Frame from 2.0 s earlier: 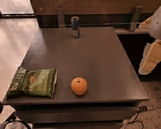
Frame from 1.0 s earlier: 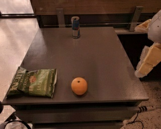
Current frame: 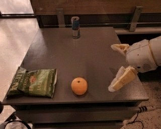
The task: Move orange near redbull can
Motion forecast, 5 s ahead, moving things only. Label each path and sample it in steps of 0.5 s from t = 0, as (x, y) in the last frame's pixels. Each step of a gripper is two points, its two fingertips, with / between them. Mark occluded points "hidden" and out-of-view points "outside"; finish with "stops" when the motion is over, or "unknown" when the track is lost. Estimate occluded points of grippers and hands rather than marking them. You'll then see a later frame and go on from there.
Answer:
orange: (79, 86) (79, 86) (79, 86) (79, 86) (79, 86) (79, 86) (78, 83) (78, 83) (77, 83) (79, 79) (84, 61)
robot gripper: (111, 46)/(110, 89) (100, 51)/(99, 93) (91, 55)/(90, 98) (85, 58)/(85, 102) (81, 61)/(82, 105) (79, 67)/(79, 102) (75, 74)/(75, 94) (74, 76)/(74, 93) (74, 76)/(73, 93) (75, 72)/(75, 89) (81, 55)/(80, 70)

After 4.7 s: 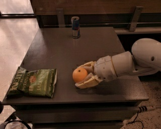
orange: (80, 76) (86, 54) (94, 42) (102, 34) (109, 29) (108, 29) (106, 30) (103, 32) (99, 34) (95, 35) (91, 37)
robot gripper: (76, 69)/(76, 85) (84, 48)/(82, 63) (92, 37)/(88, 50) (100, 30)/(96, 41) (107, 26)/(101, 36) (106, 26)/(101, 35) (104, 26)/(99, 36) (101, 28)/(97, 36) (97, 31)/(93, 38) (93, 32)/(89, 39) (90, 34)/(86, 40)

